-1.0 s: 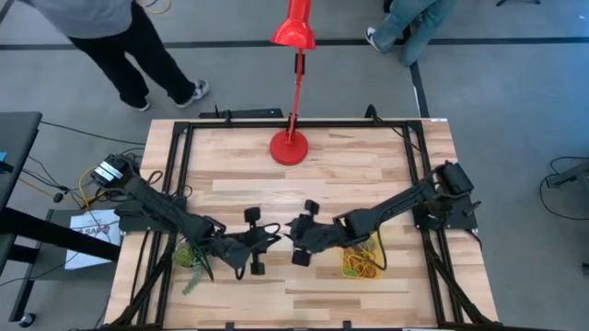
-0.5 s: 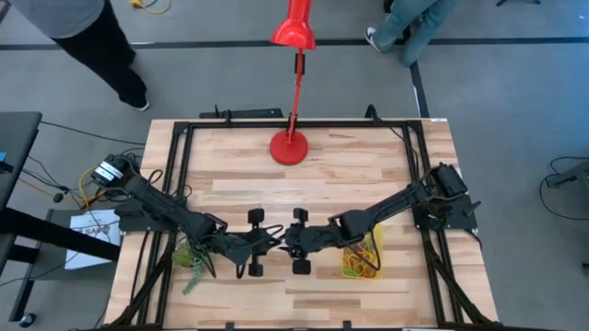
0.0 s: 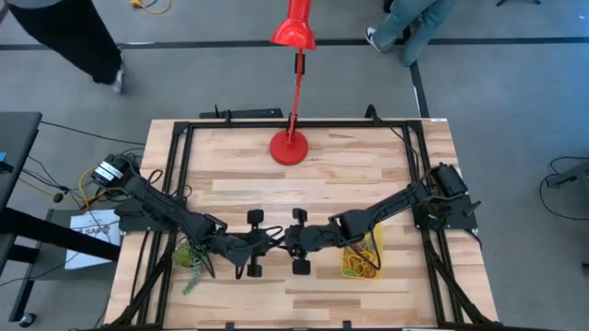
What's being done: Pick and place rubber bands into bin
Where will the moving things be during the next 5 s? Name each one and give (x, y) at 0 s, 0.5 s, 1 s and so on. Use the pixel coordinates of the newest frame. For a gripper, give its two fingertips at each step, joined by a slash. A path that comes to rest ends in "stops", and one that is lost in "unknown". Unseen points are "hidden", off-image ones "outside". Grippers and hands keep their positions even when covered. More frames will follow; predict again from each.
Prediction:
green rubber band: (281, 243) (276, 239) hidden hidden hidden hidden (367, 244) stops
robot's left gripper: (280, 242)/(280, 242) (278, 236)/(278, 236) (275, 228)/(277, 236) (269, 225)/(272, 234) (269, 225)/(271, 234) (268, 224)/(270, 233) (221, 176)/(227, 184) (216, 182)/(218, 190) (213, 183)/(212, 192) (226, 195)/(225, 203) (230, 199)/(229, 207)
robot's right gripper: (278, 247)/(278, 242) (278, 240)/(278, 239) (283, 237)/(283, 237) (346, 221)/(346, 221) (366, 236)/(368, 233) (367, 233)/(372, 227) (363, 208)/(366, 201) (373, 230)/(371, 222) (384, 219)/(381, 212) (374, 213)/(372, 206) (372, 214)/(370, 207)

